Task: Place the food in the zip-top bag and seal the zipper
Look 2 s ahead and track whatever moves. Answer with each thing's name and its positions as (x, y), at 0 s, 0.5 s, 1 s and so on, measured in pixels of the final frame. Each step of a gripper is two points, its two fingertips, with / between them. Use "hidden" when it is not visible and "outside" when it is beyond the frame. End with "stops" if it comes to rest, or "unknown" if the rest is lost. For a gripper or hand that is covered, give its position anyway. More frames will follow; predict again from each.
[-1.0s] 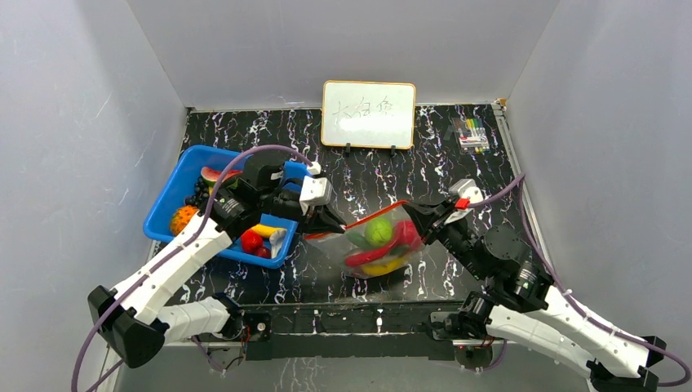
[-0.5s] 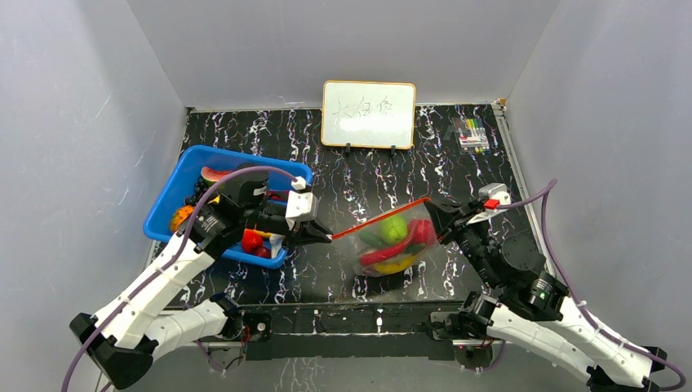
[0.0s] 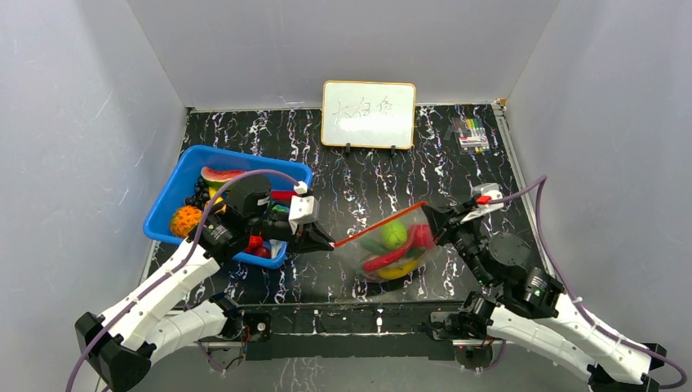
clear zip-top bag with food and red zipper: (389, 244) (379, 237) (379, 223) (378, 215) (377, 214)
robot's left gripper: (335, 246)/(335, 247) (331, 219)/(332, 223) (303, 190)/(328, 210) (277, 191)/(308, 198) (267, 178)/(299, 184)
robot's right gripper: (424, 203)/(424, 203) (407, 192)/(407, 192) (415, 174)/(415, 174) (398, 164)/(418, 162) (399, 170)/(430, 166)

